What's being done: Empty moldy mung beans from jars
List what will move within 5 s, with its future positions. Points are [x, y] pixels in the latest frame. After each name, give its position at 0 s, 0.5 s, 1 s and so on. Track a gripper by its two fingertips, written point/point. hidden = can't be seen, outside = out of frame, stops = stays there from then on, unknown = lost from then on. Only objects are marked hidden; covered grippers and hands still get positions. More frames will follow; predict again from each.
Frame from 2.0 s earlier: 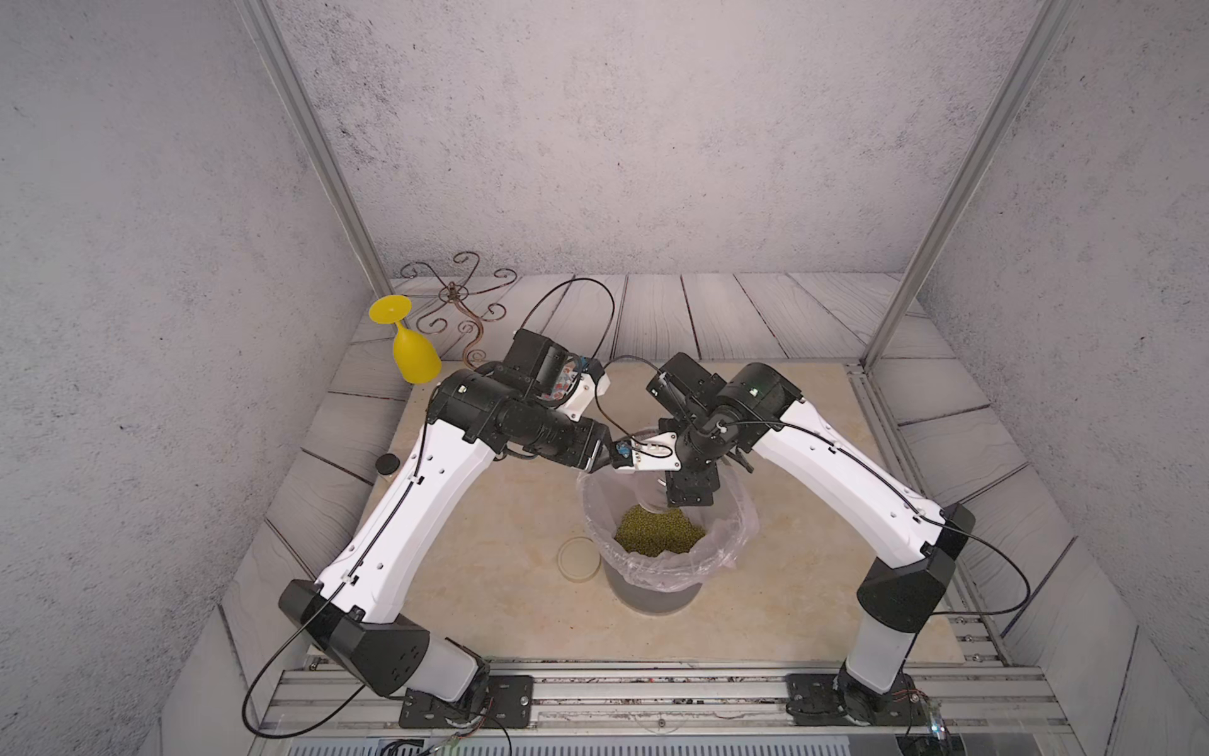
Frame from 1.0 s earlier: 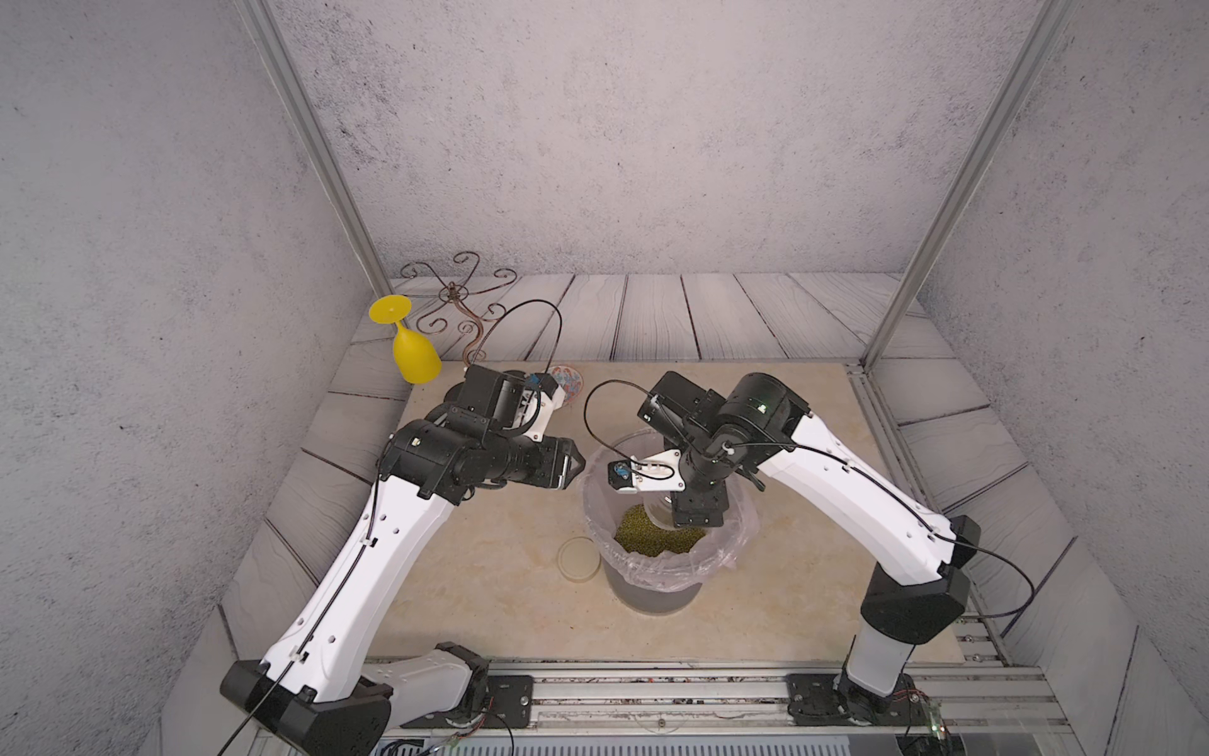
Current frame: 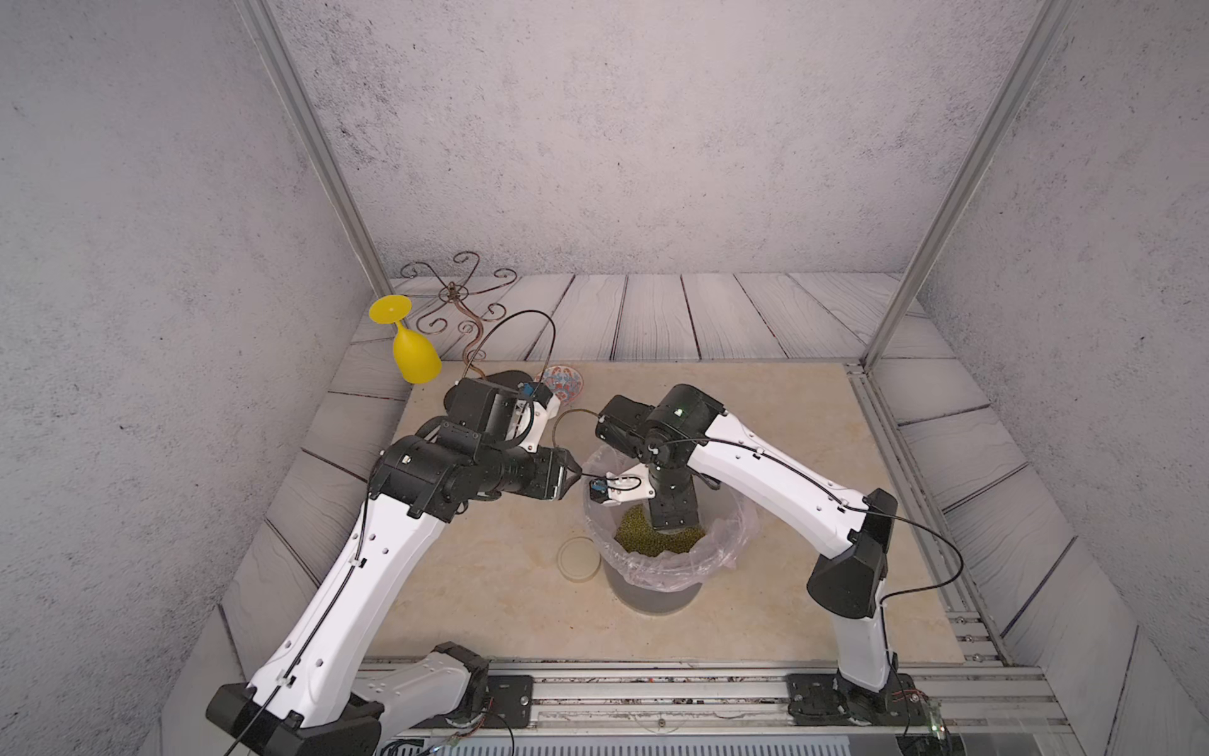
clear empty jar: [657, 501] [680, 472] [695, 463] [665, 471] [646, 486] [654, 493] [662, 498] [665, 491] [673, 472] [666, 476] [665, 484]
robot's left gripper: [550, 468]/[581, 474] [552, 467]/[583, 472] [558, 470]/[588, 475] [561, 474]/[591, 480] [555, 485]/[584, 490] [561, 479]/[590, 485] [564, 481]/[592, 487] stops
robot's right gripper: [674, 525]/[666, 474] [691, 492]/[690, 432] [704, 492]/[709, 426] [654, 508]/[651, 453] [644, 517]/[629, 465] [691, 518]/[667, 471] [698, 515]/[672, 468] [685, 510]/[670, 455] [687, 507]/[689, 442] [669, 497]/[666, 438] [675, 503]/[675, 451]

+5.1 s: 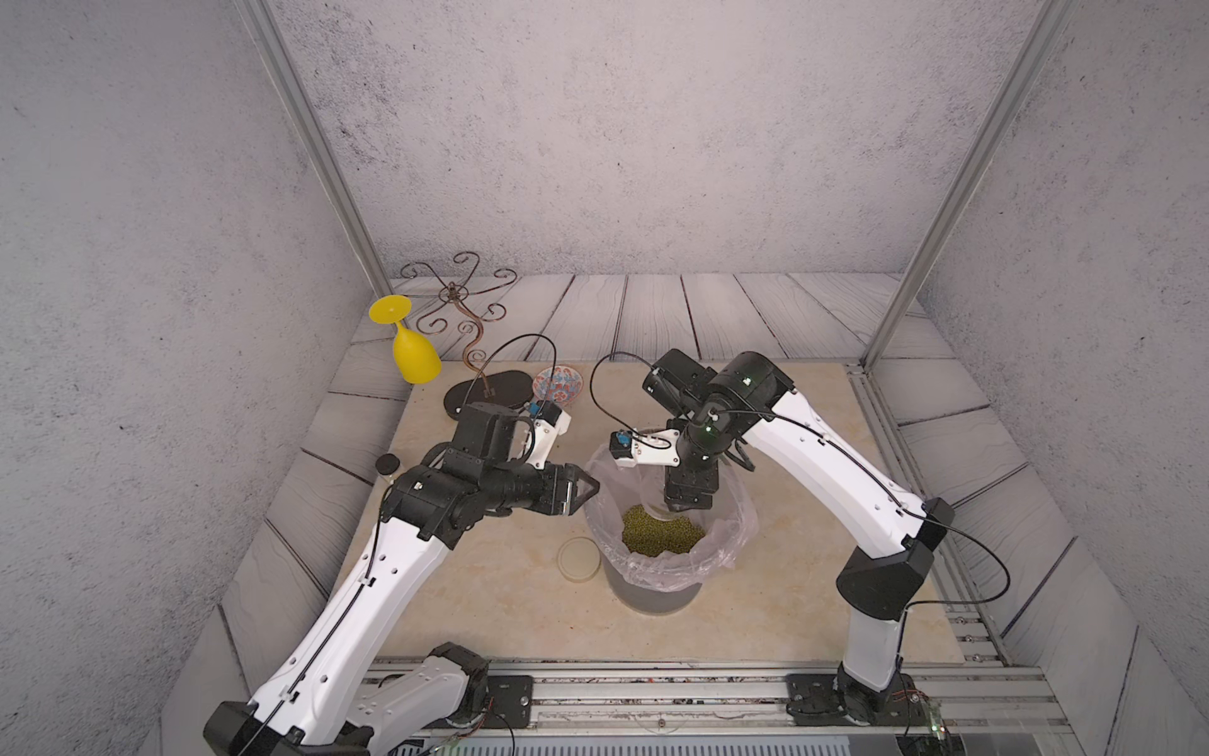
clear empty jar: [665, 486] [656, 505] [650, 493] [646, 474] [657, 460] [659, 458] [665, 452] [668, 446] [670, 440] stops
robot's left gripper: [572, 482]/[599, 487] [573, 486]/[600, 491] [573, 487]/[599, 493] [573, 486]/[600, 491] [573, 485]/[600, 491] [573, 485]/[600, 490] [568, 451]/[599, 461] [622, 428]/[638, 431] [630, 434]/[642, 437] [619, 444]/[638, 446] [636, 431]/[644, 429]
robot's right gripper: [674, 508]/[676, 458] [657, 516]/[669, 478] [650, 507]/[668, 491] [653, 482]/[673, 465] [674, 468]/[697, 443] [674, 468]/[697, 443] [674, 466]/[697, 439] [669, 460]/[689, 434] [664, 456]/[684, 432] [662, 450]/[681, 426] [656, 446]/[673, 421]

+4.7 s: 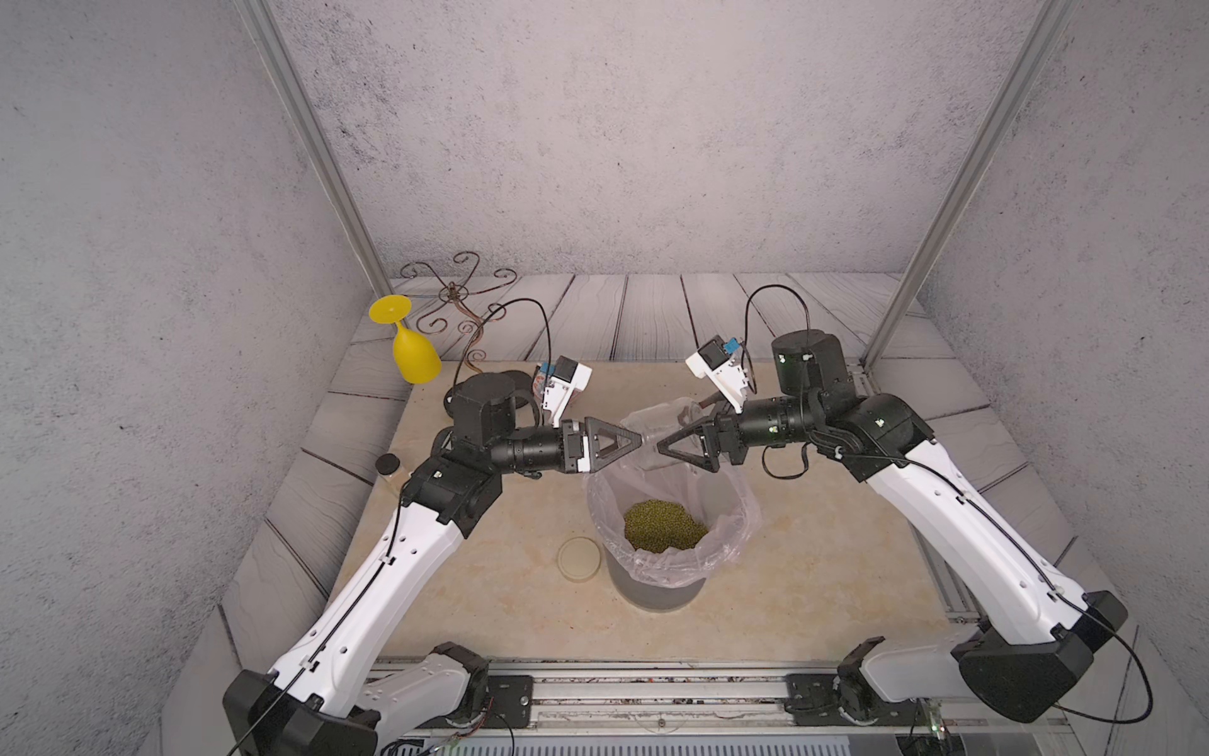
clear empty jar: [671, 431] [669, 430] [669, 432] [669, 437] [670, 433] [655, 409] [644, 412] [633, 434] [634, 456] [643, 459] [610, 459]
robot's left gripper: [625, 440]/[641, 440] [642, 427]/[645, 425] [644, 419]/[644, 418] [649, 424]/[650, 423] [654, 426]/[653, 424] [649, 397]/[648, 394] [646, 401]/[645, 398] [624, 442]/[628, 441] [631, 473]/[637, 476] [640, 472]/[647, 476] [621, 450]/[628, 456]
robot's right gripper: [660, 446]/[678, 422] [655, 445]/[673, 421] [659, 450]/[672, 423] [657, 456]/[673, 432] [658, 460]/[675, 429] [741, 450]/[761, 394] [709, 484]/[734, 440] [707, 488]/[730, 445] [705, 501]/[727, 458] [702, 512]/[722, 470] [705, 518]/[724, 473]

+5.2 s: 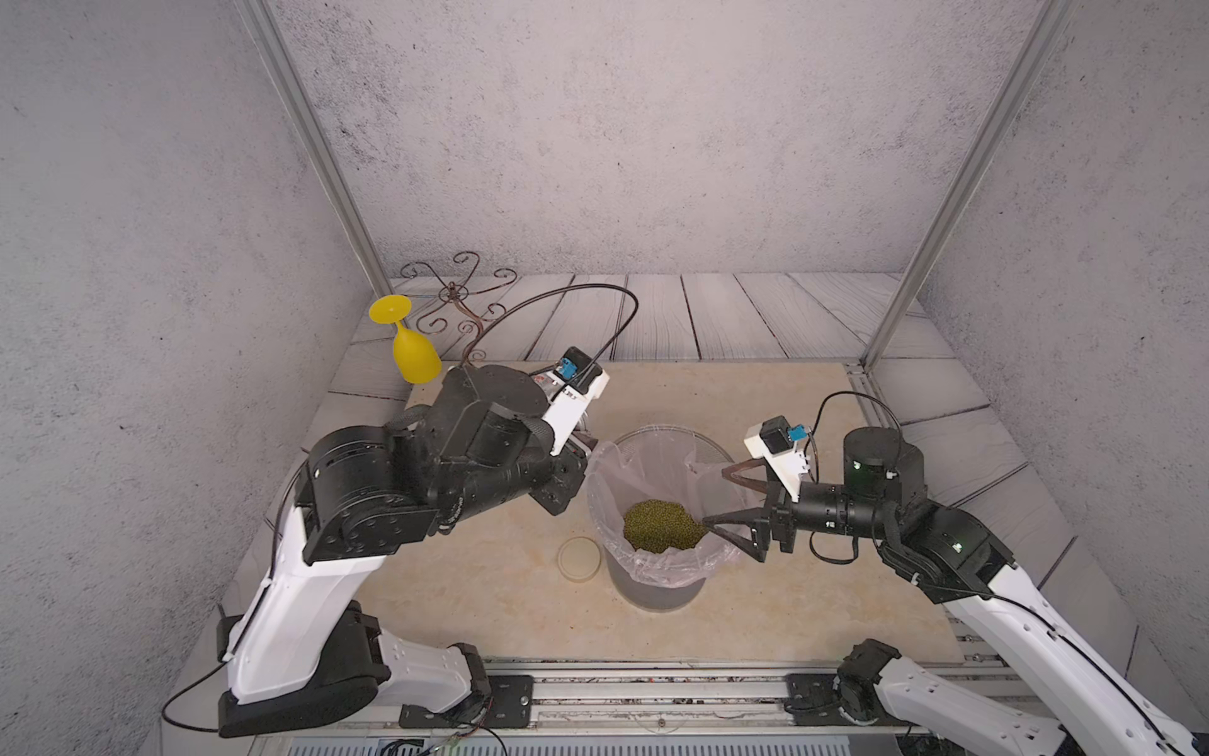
clear empty jar: [569, 459] [542, 444] [548, 442] [537, 477] [526, 499] [515, 504] [514, 505] [514, 505] hidden hidden [514, 505]
grey bin with plastic liner: [667, 518] [667, 518] [667, 518] [667, 518] [667, 518] [667, 518] [667, 518] [667, 518] [667, 518] [653, 499] [628, 454]
robot's left gripper: [589, 438]/[596, 444] [547, 436]/[555, 438] [561, 443]/[568, 444] [546, 479]/[552, 478] [545, 490]/[550, 488] [529, 496]/[563, 480] [518, 475]/[557, 460] [525, 490]/[564, 489] [560, 501]/[593, 514] [592, 509]/[626, 523] [557, 447]/[594, 453]
robot's right gripper: [704, 520]/[723, 475] [703, 521]/[720, 475] [702, 524]/[717, 479] [704, 527]/[721, 484] [720, 521]/[749, 484] [724, 525]/[758, 493] [731, 523]/[766, 491] [731, 528]/[766, 497] [752, 549]/[778, 529] [704, 547]/[724, 538] [658, 481]/[682, 474]

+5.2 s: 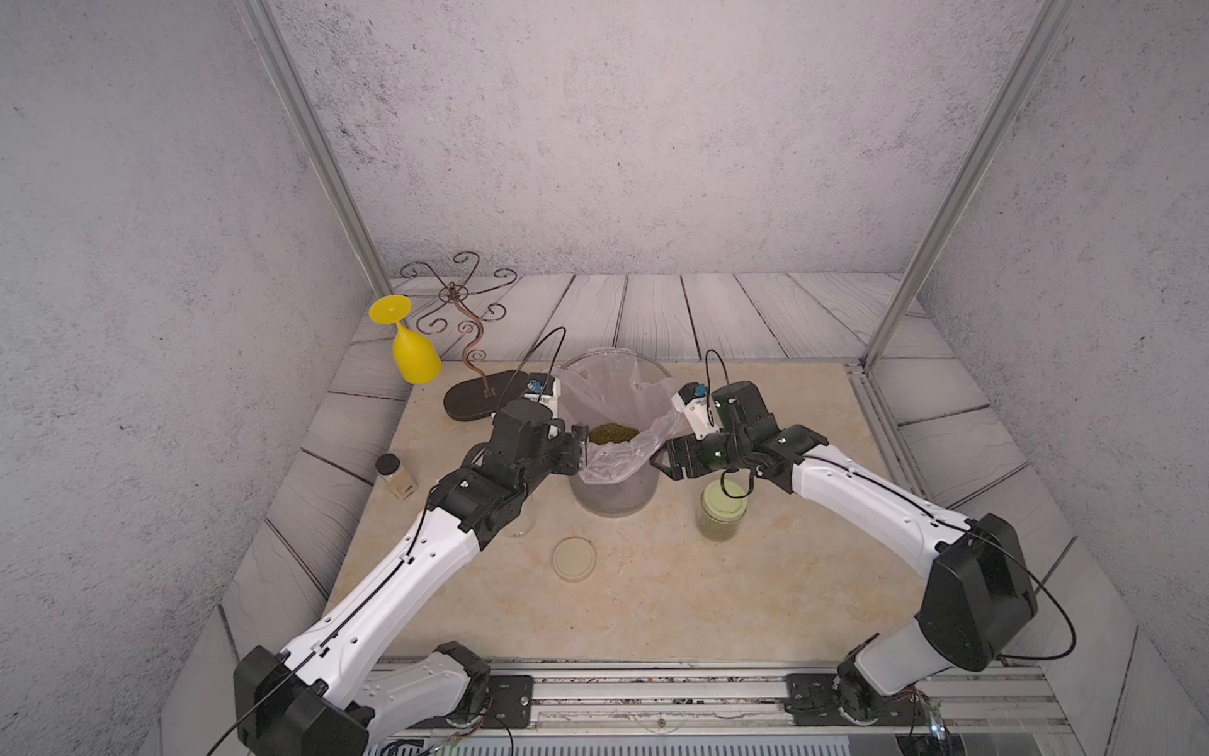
jar of mung beans: [720, 512] [720, 512] [720, 512] [720, 512] [720, 512] [721, 527] [723, 536] [714, 541] [705, 546] stops
light green lid: [723, 499] [723, 499] [723, 499] [723, 499] [723, 500] [727, 516] [730, 524] [725, 527] stops
robot's left gripper: [552, 429]/[589, 433] [538, 447]/[592, 456] [548, 471]/[600, 484] [547, 475]/[599, 489] [548, 478]/[600, 492] [571, 504]/[619, 533] [641, 542]/[680, 585] [648, 538]/[685, 584] [659, 537]/[693, 586] [675, 529]/[707, 578] [676, 529]/[705, 575]
robot's right gripper: [650, 461]/[680, 452] [708, 498]/[753, 478] [712, 507]/[755, 485] [704, 513]/[746, 491] [706, 510]/[740, 491] [708, 524]/[742, 507] [711, 531]/[745, 515] [707, 530]/[740, 516] [701, 531]/[732, 520] [697, 535]/[725, 526] [696, 534]/[724, 527]

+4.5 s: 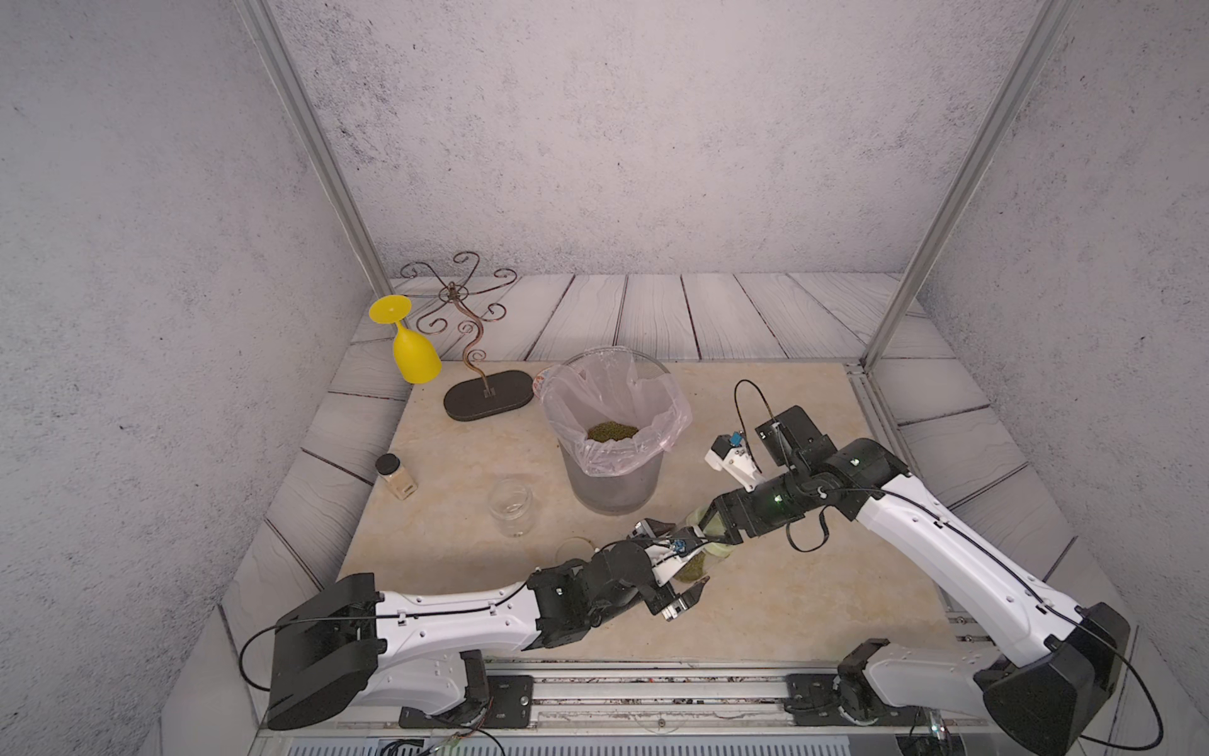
jar of mung beans: [699, 550] [698, 551] [695, 553] [691, 554] [686, 553] [673, 550] [667, 550] [657, 550] [637, 548] [616, 539] [600, 486]
robot's left gripper: [675, 529]/[707, 578] [676, 529]/[705, 575] [673, 527]/[704, 575] [678, 523]/[709, 570] [678, 527]/[707, 574] [666, 531]/[694, 574] [668, 535]/[695, 578] [653, 532]/[680, 575] [632, 529]/[662, 571] [604, 523]/[639, 561] [584, 462]/[627, 497]
robot's right gripper: [697, 535]/[725, 526] [696, 534]/[724, 527] [694, 531]/[721, 525] [690, 537]/[715, 530] [690, 539]/[714, 531] [694, 548]/[712, 530] [695, 549]/[712, 529] [708, 541]/[735, 520] [708, 539]/[743, 526] [701, 538]/[745, 525] [699, 521]/[744, 509]

